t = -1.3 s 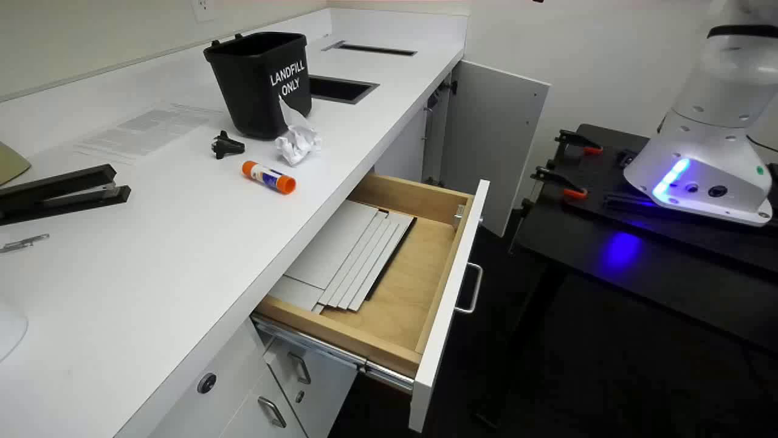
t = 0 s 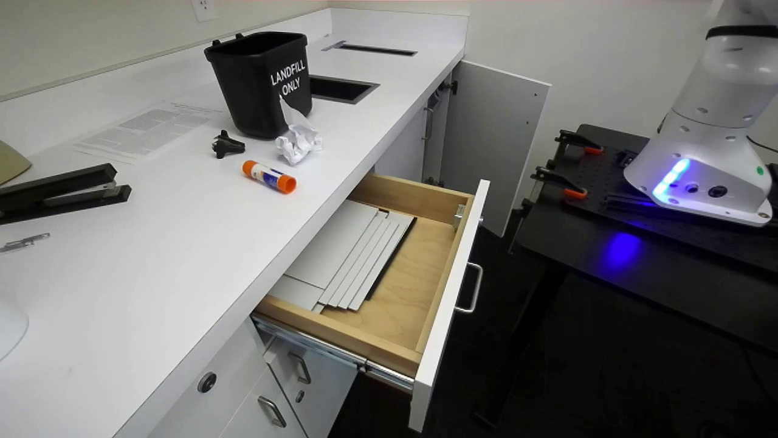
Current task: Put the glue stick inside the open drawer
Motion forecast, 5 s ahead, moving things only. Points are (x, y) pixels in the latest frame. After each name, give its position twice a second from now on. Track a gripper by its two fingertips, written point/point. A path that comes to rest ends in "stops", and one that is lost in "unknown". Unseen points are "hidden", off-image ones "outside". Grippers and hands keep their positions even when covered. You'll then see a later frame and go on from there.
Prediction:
glue stick with orange ends: (269, 176) (269, 176) (269, 176) (269, 176) (269, 176) (269, 176) (269, 176) (269, 176) (269, 176) (267, 177) (283, 163)
gripper: outside outside (451, 5)/(444, 5) (425, 12)/(407, 9) (363, 56)/(334, 60) (330, 117)/(298, 132) (303, 143)/(269, 162) (284, 155)/(249, 176) (272, 166)/(248, 182) (263, 171)/(252, 178) (275, 162)/(264, 169)

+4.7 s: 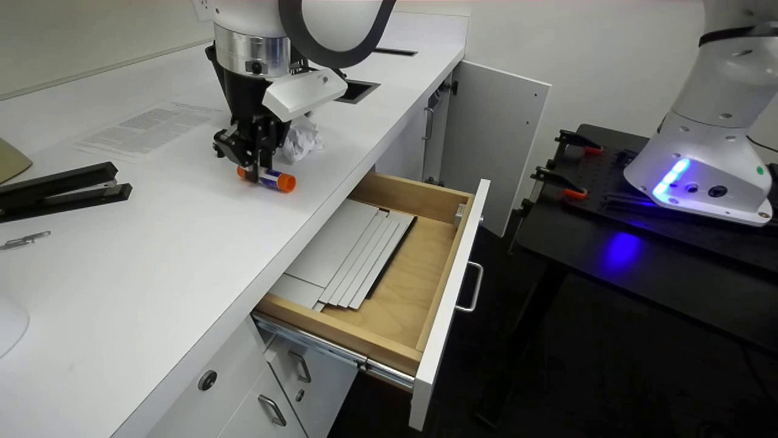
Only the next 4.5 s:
glue stick with orange ends: (266, 178) (294, 157) (361, 160) (417, 177) (407, 189) (401, 208) (397, 230) (394, 247) (394, 260) (389, 266)
gripper: (264, 172)/(252, 179) (288, 150)/(277, 159) (354, 160)/(351, 170) (405, 172)/(405, 182) (394, 174)/(393, 184) (389, 204)/(387, 214) (391, 227)/(389, 237) (381, 239)/(377, 249) (389, 228)/(380, 256) (411, 196)/(407, 232)

